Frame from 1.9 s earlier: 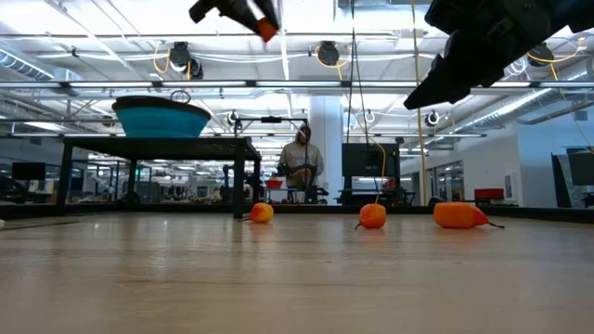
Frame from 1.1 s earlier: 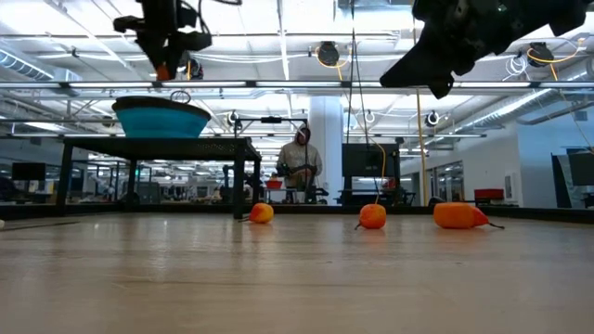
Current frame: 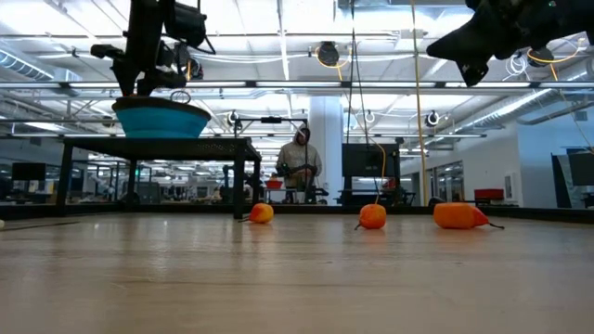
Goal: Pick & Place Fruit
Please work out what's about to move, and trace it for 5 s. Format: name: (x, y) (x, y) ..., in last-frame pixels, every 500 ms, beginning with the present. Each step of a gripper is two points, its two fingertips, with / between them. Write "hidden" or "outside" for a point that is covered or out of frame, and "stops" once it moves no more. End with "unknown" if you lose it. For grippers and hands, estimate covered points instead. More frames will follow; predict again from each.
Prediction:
robot's left gripper: (131, 104)/(140, 107) (137, 111)/(146, 115) (138, 111)/(153, 118) (167, 82)/(186, 83) (226, 42)/(236, 34) (266, 23)/(268, 19) (276, 15)/(276, 14) (277, 15)/(277, 14) (272, 27)/(272, 27) (221, 21)/(221, 19) (208, 22)/(208, 20)
robot's right gripper: (428, 52)/(428, 52) (429, 50)/(429, 50) (429, 50)/(429, 50) (431, 48)/(430, 48) (446, 78)/(445, 78) (459, 119)/(457, 121) (475, 153)/(453, 157) (468, 187)/(437, 185) (460, 216)/(432, 208) (459, 227)/(432, 218) (452, 226)/(435, 221)

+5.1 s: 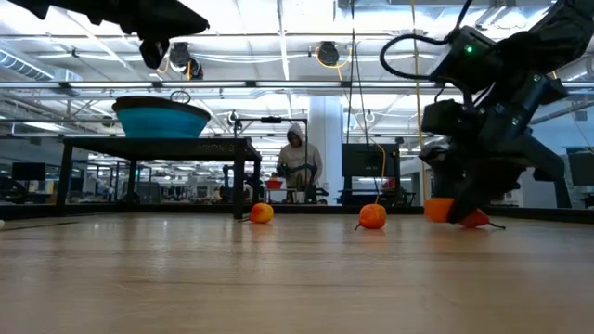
round orange fruit: (442, 210) hidden hidden hidden hidden hidden (394, 2) (369, 64) (362, 54) (355, 45) (356, 47)
robot's left gripper: (208, 25)/(207, 23) (206, 32)/(205, 29) (206, 34)/(205, 31) (205, 36)/(204, 33) (205, 36)/(204, 33) (205, 38)/(205, 35) (235, 49)/(236, 38) (276, 34)/(280, 2) (324, 36)/(335, 0) (344, 49)/(359, 14) (338, 64)/(354, 32)
robot's right gripper: (444, 222)/(428, 217) (375, 105)/(369, 111) outside outside outside outside outside/(379, 1) (362, 64)/(357, 72) (350, 47)/(346, 53) stops

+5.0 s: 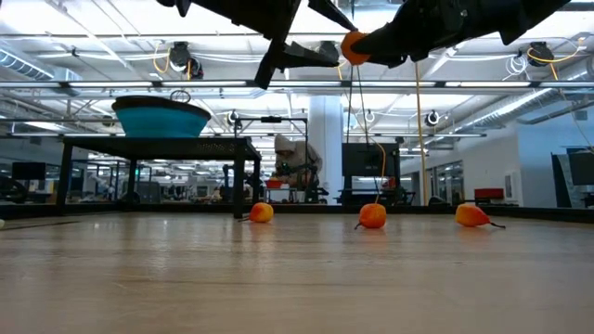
round orange fruit: (356, 47) (355, 43) (352, 47) (351, 48) (352, 48) (352, 51) (334, 48) (290, 36) (249, 29) (222, 41) (196, 53)
robot's left gripper: (338, 64)/(354, 32) (343, 60)/(357, 27) (343, 62)/(357, 29) (341, 65)/(355, 33) (343, 62)/(354, 36) (347, 53)/(352, 41) (345, 55)/(350, 43) (305, 25)/(310, 14) (244, 26)/(249, 18) (226, 25)/(229, 24) (197, 49)/(202, 49)
robot's right gripper: (351, 46)/(346, 52) (348, 43)/(344, 49) (343, 48)/(342, 53) (344, 49)/(343, 54) (344, 48)/(343, 54) (345, 48)/(345, 57) (362, 64)/(361, 76) (393, 41)/(391, 49) (416, 16)/(415, 16) (431, 17)/(430, 17) outside

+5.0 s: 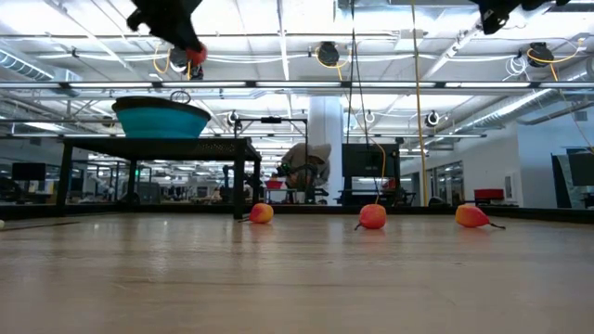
round orange fruit: (196, 53) (162, 80) (142, 95) hidden hidden hidden hidden hidden hidden hidden hidden
robot's left gripper: (197, 49)/(202, 49) (162, 84)/(169, 83) (139, 96)/(147, 96) (139, 107)/(146, 107) (136, 108)/(148, 108) (144, 86)/(163, 83) (169, 67)/(184, 55) (203, 20)/(211, 0) (209, 18)/outside (197, 25)/(201, 2) (175, 20)/outside
robot's right gripper: outside outside outside outside outside outside (464, 13)/(463, 13) (449, 77)/(449, 77) (445, 113)/(445, 113) (469, 138)/(463, 143) (483, 166)/(468, 173)

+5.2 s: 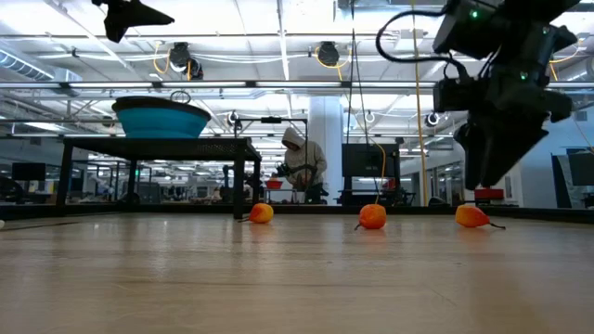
red-orange pear: (472, 216) (472, 216) (470, 216) (431, 148) (393, 80) hidden hidden hidden hidden hidden hidden
robot's left gripper: (174, 21)/outside (174, 21)/outside (174, 21)/outside (175, 21)/outside (195, 10)/outside outside outside outside outside (303, 3)/outside (302, 7)/outside
robot's right gripper: (481, 187)/(467, 189) (484, 217)/(475, 217) (477, 229)/(475, 228) (477, 225)/(477, 225) (395, 94)/(395, 94) outside outside outside outside outside outside

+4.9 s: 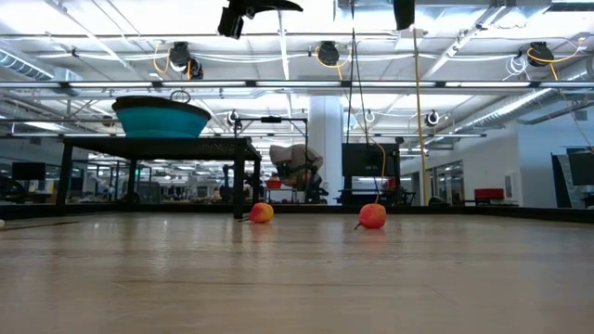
robot's left gripper: (302, 7)/outside outside outside outside outside outside outside outside outside outside (284, 24)/(288, 12)
robot's right gripper: outside outside outside outside outside outside outside outside outside (338, 21)/(340, 10) (362, 17)/(364, 14)

